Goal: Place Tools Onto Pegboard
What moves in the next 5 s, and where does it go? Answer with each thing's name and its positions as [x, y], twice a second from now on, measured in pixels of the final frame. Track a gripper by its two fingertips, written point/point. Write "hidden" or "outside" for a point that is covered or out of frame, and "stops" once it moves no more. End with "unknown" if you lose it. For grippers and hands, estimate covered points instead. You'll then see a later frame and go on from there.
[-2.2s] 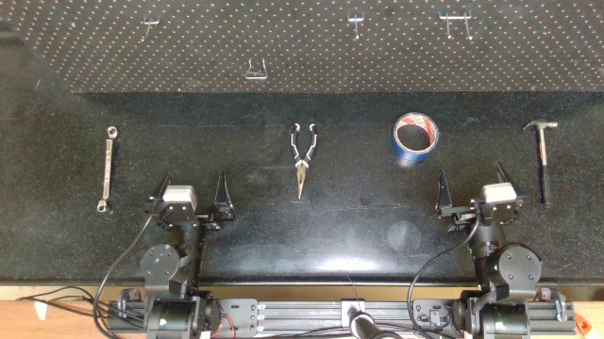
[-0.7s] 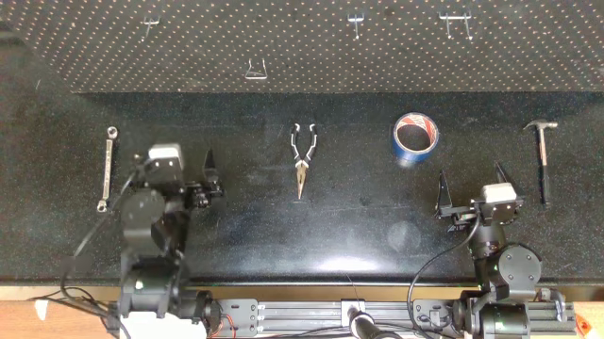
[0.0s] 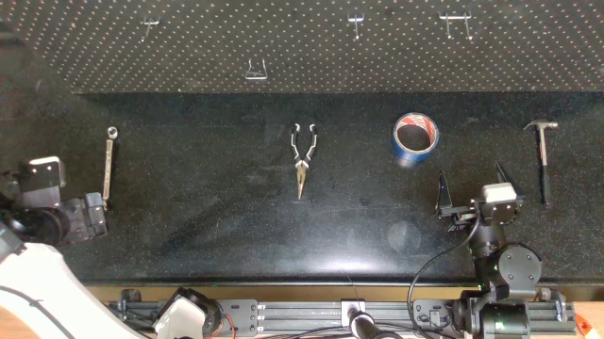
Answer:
silver ring wrench: [108, 169] [108, 169] [108, 169] [106, 168] [103, 166] [101, 163] [121, 142] [148, 116] [141, 98] [137, 83] [145, 82]
left gripper: [62, 194]/[104, 196] [69, 188]/[105, 189] [88, 178]/[116, 178] [93, 174]/[115, 174] [95, 171]/[110, 171] [96, 168]/[105, 168] [117, 151]/[126, 151] [143, 130]/[153, 130] [138, 117]/[148, 116] [136, 106]/[146, 105] [143, 103]/[152, 102]

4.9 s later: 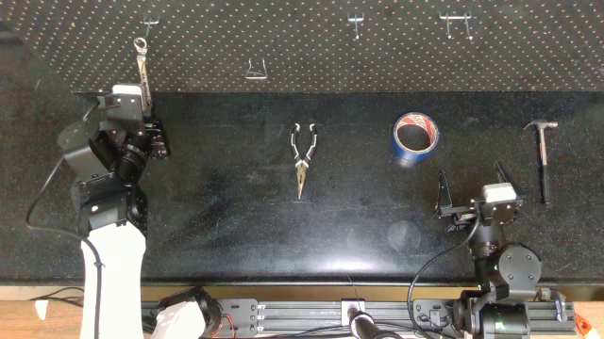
silver ring wrench: [145, 82] [145, 81] [168, 56] stops
left gripper: [143, 104]/[152, 103] [143, 102]/[152, 101] [132, 111]/[176, 111] [143, 167]/[192, 166] [209, 179]/[254, 177] [276, 167]/[315, 168] [280, 159]/[319, 160] [284, 151]/[323, 152] [287, 146]/[324, 147] [288, 146]/[321, 147] [290, 146]/[318, 147]

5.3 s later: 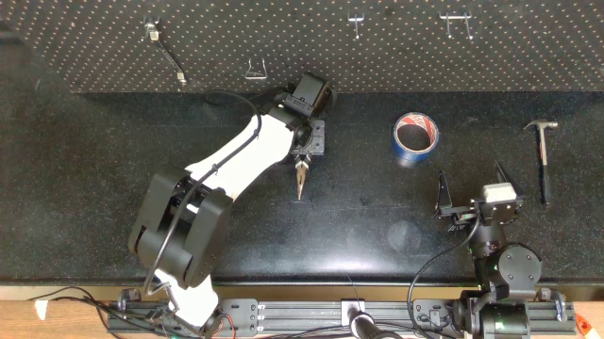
black and white needle-nose pliers: [303, 158] [286, 155] [270, 144] [257, 106] [244, 67] [243, 55] [250, 61] [254, 64] stops
left gripper: [291, 146]/[316, 147] [273, 140]/[300, 140] [256, 127]/[286, 127] [242, 88]/[274, 87] [227, 49]/[262, 47] [222, 32]/[264, 30] [222, 29]/[275, 27] [188, 78]/[243, 75] [165, 148]/[216, 145] [171, 172]/[221, 169] [168, 171]/[219, 169]

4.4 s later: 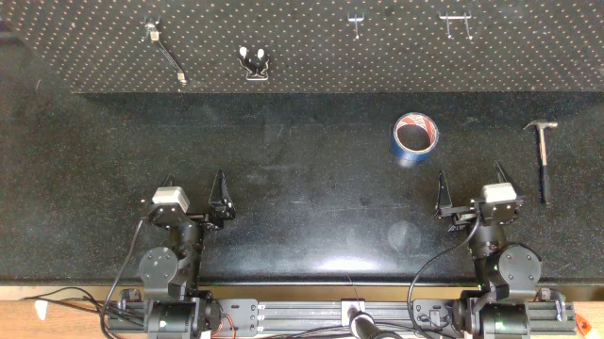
blue tape roll: [415, 137] [415, 137] [415, 137] [415, 137] [415, 137] [415, 137] [415, 137] [415, 137] [412, 139] [366, 62] [356, 39]
right gripper: [442, 169]/[496, 161] [442, 169]/[496, 161] [442, 169]/[496, 161] [442, 169]/[496, 161] [424, 156]/[476, 149] [405, 133]/[452, 129] [385, 144]/[429, 140] [376, 149]/[416, 145] [389, 145]/[397, 144] [346, 72]/[354, 68] [332, 48]/[340, 45]

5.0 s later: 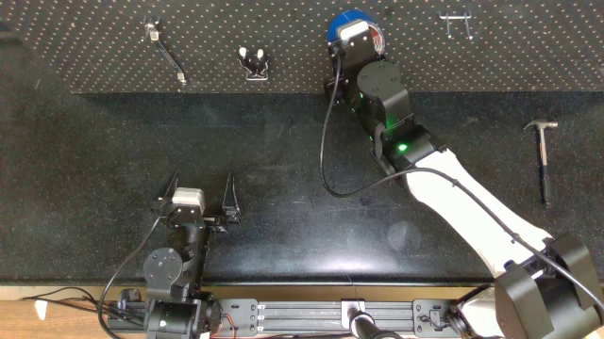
black-handled claw hammer: [544, 160] [544, 160] [544, 160] [544, 160] [544, 160] [544, 160] [544, 160] [543, 160] [543, 160] [544, 136] [522, 102]
right gripper: [332, 48]/[340, 45] [327, 46]/[344, 42] [396, 111]/[438, 106] [464, 150]/[505, 146] [531, 179]/[563, 178] [528, 179]/[559, 178] [530, 177]/[557, 176] [537, 176]/[552, 175] [541, 175]/[549, 174] [540, 159]/[549, 158] [518, 132]/[527, 132]

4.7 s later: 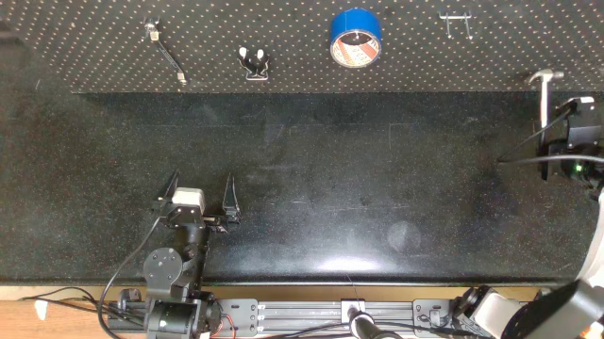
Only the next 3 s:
black-handled claw hammer: [545, 121] [507, 90] [470, 59] [458, 49] stops
right gripper: [540, 148]/[548, 148] [503, 122]/[512, 121] [467, 96]/[476, 95] [454, 94]/[477, 90] [446, 98]/[488, 91] [437, 142]/[490, 132] [437, 165]/[488, 161]

